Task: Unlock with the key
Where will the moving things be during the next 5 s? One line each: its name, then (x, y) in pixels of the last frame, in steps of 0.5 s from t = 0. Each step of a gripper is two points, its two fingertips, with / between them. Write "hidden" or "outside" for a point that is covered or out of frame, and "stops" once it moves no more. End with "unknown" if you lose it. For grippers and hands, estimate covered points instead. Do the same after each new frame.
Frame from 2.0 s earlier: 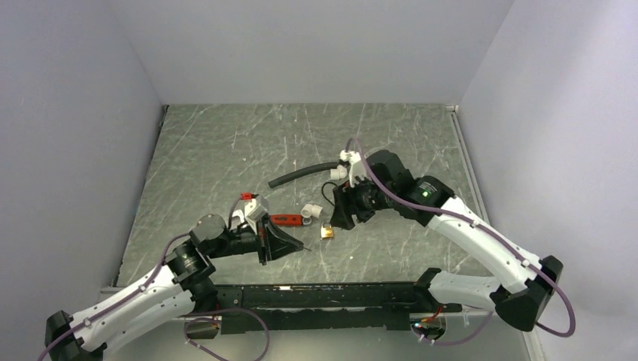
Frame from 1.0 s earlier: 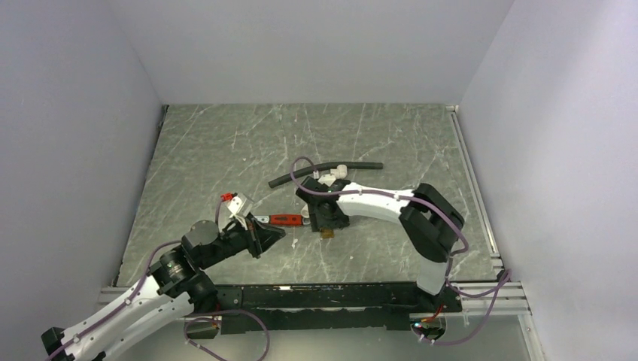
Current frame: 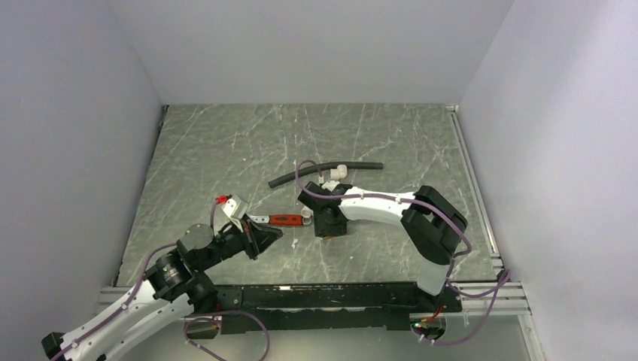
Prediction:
brass padlock: (327, 231) (327, 231) (327, 230) (324, 225) (323, 196) (329, 180) (330, 173) stops
small silver key: (283, 233) (283, 233) (283, 233) (285, 233) (293, 219) (308, 193) (316, 181) (318, 177) stops
robot's left gripper: (281, 231)/(281, 231) (281, 231)/(281, 231) (281, 231)/(281, 231) (282, 231)/(282, 231) (286, 214)/(286, 214) (301, 188)/(301, 188) (312, 177)/(312, 177) stops
robot's right gripper: (323, 235)/(336, 234) (323, 230)/(338, 229) (321, 232)/(333, 231) (320, 231)/(331, 230) (320, 179)/(328, 184) (329, 169)/(331, 179) (329, 165)/(330, 176) stops

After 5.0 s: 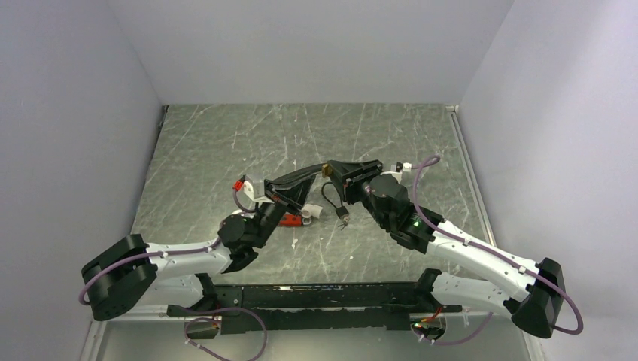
brass padlock: (329, 171) (329, 170) (330, 170) (328, 168) (324, 168) (325, 168) (327, 169) (330, 179) (323, 182) (318, 186) (315, 187)
small silver key: (318, 175) (319, 174) (321, 173) (320, 172) (319, 172) (320, 173) (322, 175) (325, 184) (317, 187) (312, 192) (307, 193)
robot's left gripper: (313, 174)/(313, 174) (313, 174)/(313, 174) (316, 174)/(316, 174) (317, 173)/(317, 173) (317, 171)/(317, 171) (319, 168)/(319, 168) (321, 172)/(322, 172) (328, 186)/(328, 186) (314, 181)/(332, 206) (285, 190)/(302, 205) (290, 185)/(302, 193)
robot's right gripper: (330, 162)/(331, 172) (331, 161)/(331, 171) (331, 161)/(331, 171) (330, 160)/(331, 170) (325, 161)/(327, 170) (325, 157)/(329, 166) (326, 159)/(331, 168) (329, 173)/(337, 182) (320, 170)/(328, 178) (318, 178)/(325, 186) (312, 181)/(320, 188)

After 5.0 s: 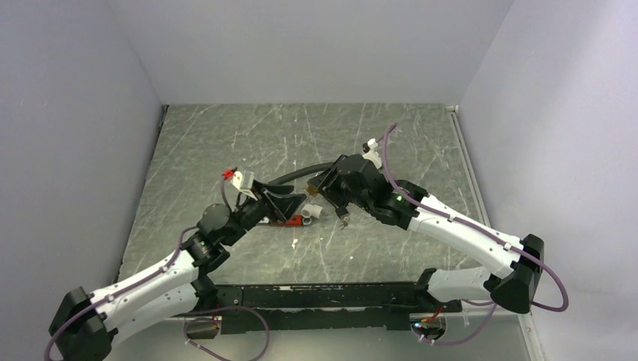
brass padlock: (315, 187) (310, 188) (306, 187) (302, 190) (301, 194) (307, 199) (307, 195) (295, 186) (281, 176) (258, 173) (239, 173)
robot's left gripper: (293, 186)/(304, 194) (304, 190)/(311, 196) (309, 192)/(309, 192) (301, 193)/(302, 194) (301, 200)/(301, 201) (305, 204)/(306, 205) (304, 202)/(305, 202) (300, 201)/(301, 202) (294, 191)/(295, 191) (240, 164)/(241, 164) (233, 177)/(239, 168)
robot's right gripper: (311, 181)/(320, 188) (307, 184)/(315, 191) (303, 185)/(311, 191) (303, 178)/(327, 192) (319, 178)/(327, 182) (303, 181)/(318, 187) (307, 190)/(316, 194) (303, 191)/(311, 194) (327, 164)/(352, 177) (345, 171)/(370, 184) (345, 172)/(370, 185)

